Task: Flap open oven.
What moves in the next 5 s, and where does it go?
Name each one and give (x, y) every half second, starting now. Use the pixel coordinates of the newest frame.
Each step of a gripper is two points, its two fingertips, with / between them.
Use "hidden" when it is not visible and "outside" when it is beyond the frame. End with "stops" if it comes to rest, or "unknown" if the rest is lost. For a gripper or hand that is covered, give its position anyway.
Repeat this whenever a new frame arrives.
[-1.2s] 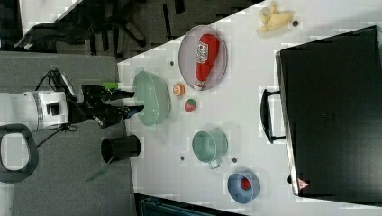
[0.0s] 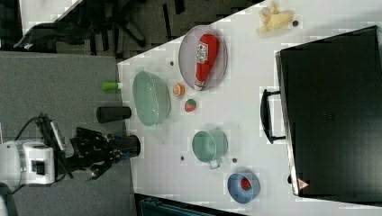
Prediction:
oven door with black handle: (286, 115) (286, 115) (286, 115) (286, 115) (286, 115) (286, 115) (285, 115) (282, 115) (279, 114) (275, 114) (272, 113)
black robot gripper: (130, 140)/(134, 153) (158, 135)/(162, 144) (186, 130)/(191, 136) (227, 125)/(233, 129) (255, 122)/(261, 125) (271, 122)/(275, 124) (279, 121)/(282, 123) (278, 119)/(279, 121) (271, 119)/(272, 120) (264, 118)/(265, 119) (257, 117)/(258, 118)

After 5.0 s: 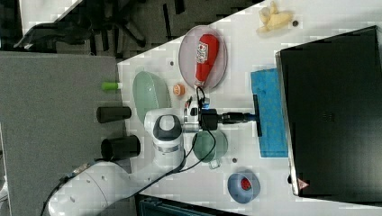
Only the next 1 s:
black robot gripper: (256, 117)/(258, 118) (243, 111)/(245, 113) (229, 106)/(231, 108)

